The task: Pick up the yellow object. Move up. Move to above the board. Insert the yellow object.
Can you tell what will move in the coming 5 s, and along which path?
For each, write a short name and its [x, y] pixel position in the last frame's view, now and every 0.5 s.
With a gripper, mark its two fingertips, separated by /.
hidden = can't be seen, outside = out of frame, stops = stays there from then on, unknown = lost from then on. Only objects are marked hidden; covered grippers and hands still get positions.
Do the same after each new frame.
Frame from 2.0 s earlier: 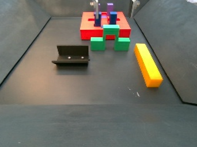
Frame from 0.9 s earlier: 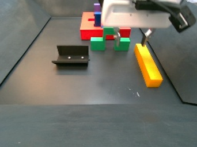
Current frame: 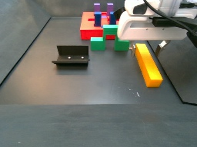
yellow bar: [148, 65] [148, 65] [148, 65] [148, 65] [148, 65] [148, 65] [148, 65] [149, 65] [153, 62] [162, 43] [172, 22]
gripper: [132, 55]/[155, 55] [134, 57]/[156, 56] [136, 59]/[158, 59] [133, 62]/[155, 61] [134, 62]/[156, 62] [140, 63]/[149, 62] [139, 63]/[149, 62] [141, 63]/[151, 62] [142, 64]/[152, 63] [146, 49]/[157, 48] [165, 0]/[180, 0]

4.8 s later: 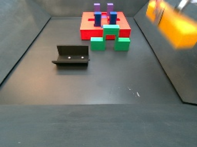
yellow bar: [172, 22] hidden hidden hidden hidden hidden [105, 0] [105, 2] [105, 5] [105, 8] [105, 10]
gripper: [157, 20]/[171, 20] outside outside outside outside outside outside outside [99, 4]/[107, 4] [100, 7]/[107, 6] [100, 9]/[108, 8]

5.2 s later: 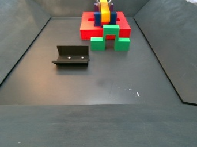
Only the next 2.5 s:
yellow bar: [105, 11] [105, 15] [105, 17] stops
gripper: [100, 10]/[107, 10] [100, 16]/[107, 15] [100, 17]/[107, 17] stops

